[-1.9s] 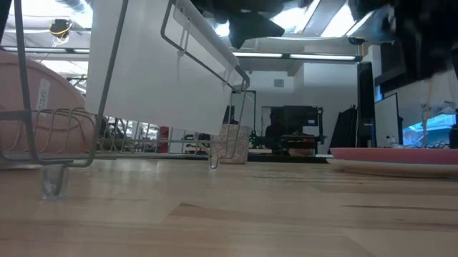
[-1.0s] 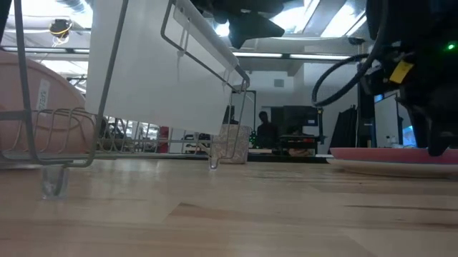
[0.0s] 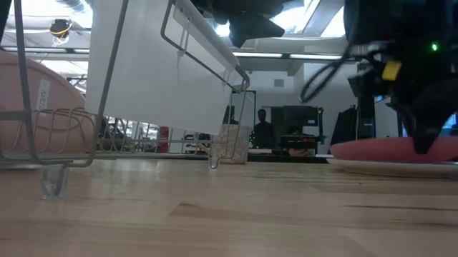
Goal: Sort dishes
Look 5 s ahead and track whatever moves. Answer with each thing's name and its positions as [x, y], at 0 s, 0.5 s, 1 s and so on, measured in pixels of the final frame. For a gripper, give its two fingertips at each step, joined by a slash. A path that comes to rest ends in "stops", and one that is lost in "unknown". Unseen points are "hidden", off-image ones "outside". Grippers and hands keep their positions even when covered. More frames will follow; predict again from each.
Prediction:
dark pink plate: [404, 150] [392, 97] [371, 50] [344, 24] [327, 20] [308, 19] [286, 8] [235, 0] [142, 0] [78, 16] [56, 30]
robot's left gripper: [281, 39]/[280, 19] [281, 39]/[275, 27] [277, 46]/[269, 38] [282, 11]/outside [276, 4]/outside outside outside outside outside outside outside
robot's right gripper: [418, 154]/[417, 154] [402, 86]/[401, 86] [418, 4]/[417, 5] outside outside outside outside outside outside outside [291, 47]/[289, 46]

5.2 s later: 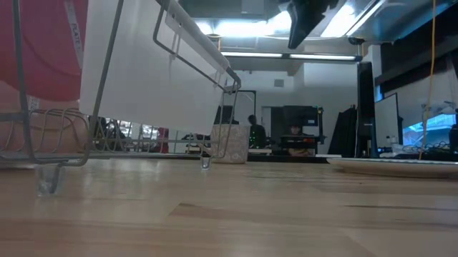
dark pink plate: [54, 32] [49, 49] [53, 46] [42, 59] [34, 62] [27, 70] [31, 77] [38, 81] [32, 75] [31, 82] [23, 88]
white wire dish rack: [104, 88] [104, 88] [107, 88] [107, 88] [107, 88] [107, 88] [115, 88] [127, 89] [117, 89] [115, 89] [110, 89]
pale pink plate: [15, 109] [15, 109] [17, 109] [17, 109] [17, 109] [17, 109] [21, 109] [28, 109] [22, 109] [21, 109] [18, 109]
robot's left gripper: outside [93, 6]/[93, 6] [98, 6]/[98, 6] [81, 27]/[83, 26] [60, 32]/[66, 28] [42, 51]/[56, 44] [41, 67]/[58, 60] [60, 75]/[76, 71] [57, 63]/[70, 56] [58, 68]/[70, 61] [44, 77]/[54, 70]

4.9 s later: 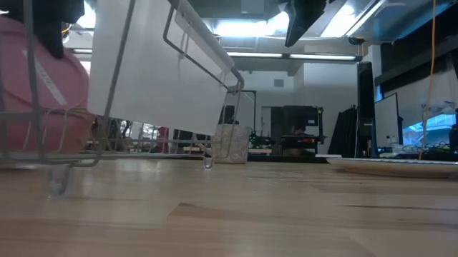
dark pink plate: [24, 88] [20, 90] [13, 90] [21, 94] [30, 104] stops
robot's left gripper: [50, 73]/[59, 66] [41, 74]/[54, 62] [44, 73]/[57, 61] [49, 64]/[57, 51] [88, 44]/[98, 29] outside outside stops
robot's right gripper: [289, 46]/[287, 47] [289, 46]/[287, 47] [289, 46]/[287, 47] [289, 46]/[287, 47] [290, 46]/[288, 47] [330, 38]/[326, 46] [384, 73]/[380, 76] [414, 148]/[413, 147] [415, 166]/[415, 162] [400, 166]/[401, 162] [398, 180]/[398, 173]

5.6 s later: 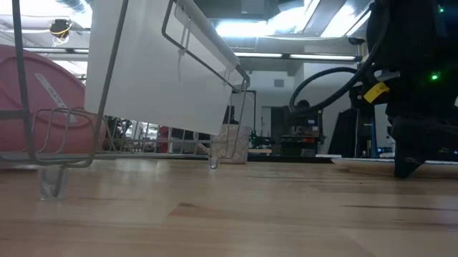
white patterned plate: [414, 167] [415, 166] [418, 163] [411, 166] [405, 169] [400, 171] [401, 173] [404, 174] stops
robot's right gripper: [397, 179]/[397, 171] [393, 171]/[393, 171] [391, 171]/[391, 171] [374, 165]/[374, 165] [377, 167]/[377, 167] [405, 169]/[397, 172] [430, 162]/[416, 169] [450, 160]/[432, 170] [456, 157]/[428, 173] outside [411, 158]/[396, 169]

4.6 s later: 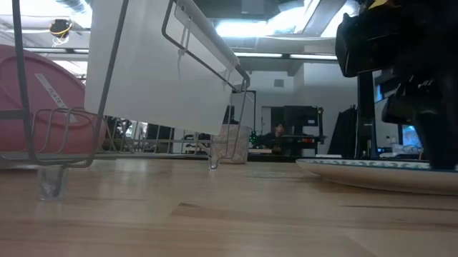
white patterned plate: [406, 175] [406, 175] [406, 175] [406, 175] [406, 175] [406, 175] [406, 175] [406, 175] [406, 175] [406, 175] [395, 174]
robot's right gripper: outside/[446, 174] [403, 157]/[390, 168] [428, 140]/[413, 151] [453, 89]/[456, 94] [420, 20]/[427, 38] [391, 83]/[402, 104] [436, 140]/[457, 156] [446, 157]/outside [436, 165]/outside [434, 166]/outside [442, 176]/[448, 180]

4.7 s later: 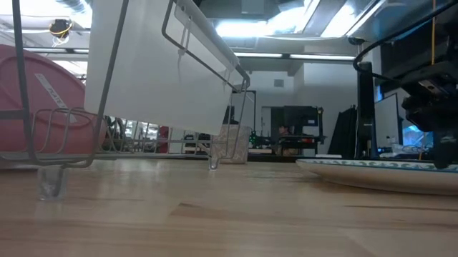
dark pink plate: [30, 104] [30, 104] [30, 104] [30, 104] [30, 104] [30, 103] [31, 101] [35, 101] [39, 101] [42, 102] [43, 103]
white patterned plate: [406, 175] [389, 174] [371, 170] [370, 168] [369, 167] [369, 165] [372, 163] [363, 118] [351, 77] [346, 50] [347, 46]
white wire dish rack: [110, 89] [110, 89] [110, 89] [110, 89] [110, 89] [110, 89] [110, 89] [115, 89] [121, 89] [125, 89] [126, 89]
pale pink plate: [21, 109] [21, 109] [21, 109] [21, 109] [21, 109] [21, 109] [21, 109] [25, 109] [29, 109] stops
robot's left gripper: outside outside outside [279, 0]/outside outside outside outside outside [401, 25]/[450, 37] [374, 35]/[401, 59] [375, 42]/[379, 46]
robot's right gripper: [437, 169]/[457, 183] [439, 177]/[443, 179] [415, 160]/[417, 163] [411, 155]/[413, 157] [413, 150]/[415, 152] [416, 150]/[418, 152] [420, 149]/[422, 152] [418, 136]/[420, 139] [403, 104]/[405, 107] [405, 85]/[408, 88] [416, 87]/[418, 91]

